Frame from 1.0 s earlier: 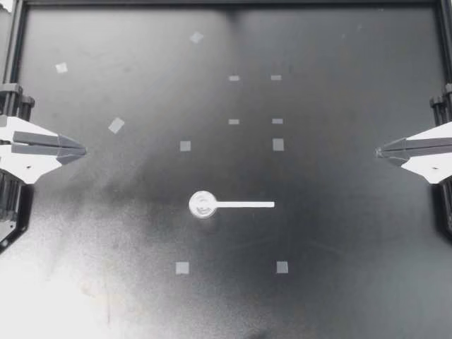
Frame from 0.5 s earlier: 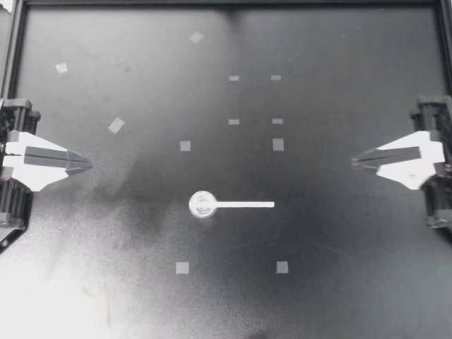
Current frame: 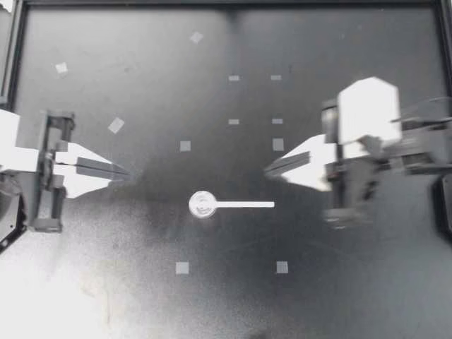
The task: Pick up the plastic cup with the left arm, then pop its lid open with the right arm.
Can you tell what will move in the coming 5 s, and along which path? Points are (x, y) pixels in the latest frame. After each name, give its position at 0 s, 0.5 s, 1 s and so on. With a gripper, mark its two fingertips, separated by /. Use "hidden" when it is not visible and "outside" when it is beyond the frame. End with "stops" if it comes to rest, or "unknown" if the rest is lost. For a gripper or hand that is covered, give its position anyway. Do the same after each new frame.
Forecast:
small clear plastic cup with lid: (203, 204) (203, 204) (203, 204) (203, 204) (203, 204) (202, 204) (200, 205) (198, 206) (197, 206) (202, 195) (202, 188)
left gripper: (130, 174)/(130, 177) (146, 181)/(146, 192) (161, 187)/(162, 207) (175, 192)/(176, 217) (183, 192)/(184, 218) (190, 193)/(192, 219) (196, 195)/(197, 220) (198, 196)/(199, 219) (199, 197)/(200, 218) (203, 185)/(202, 209) (201, 176)/(200, 203)
right gripper: (264, 170)/(266, 174) (245, 180)/(246, 183) (226, 190)/(227, 193) (216, 196)/(217, 199) (210, 199)/(211, 202) (209, 200)/(210, 203) (211, 202)/(213, 205) (212, 203)/(214, 205) (213, 203)/(215, 206) (240, 190)/(242, 194) (235, 182)/(237, 189)

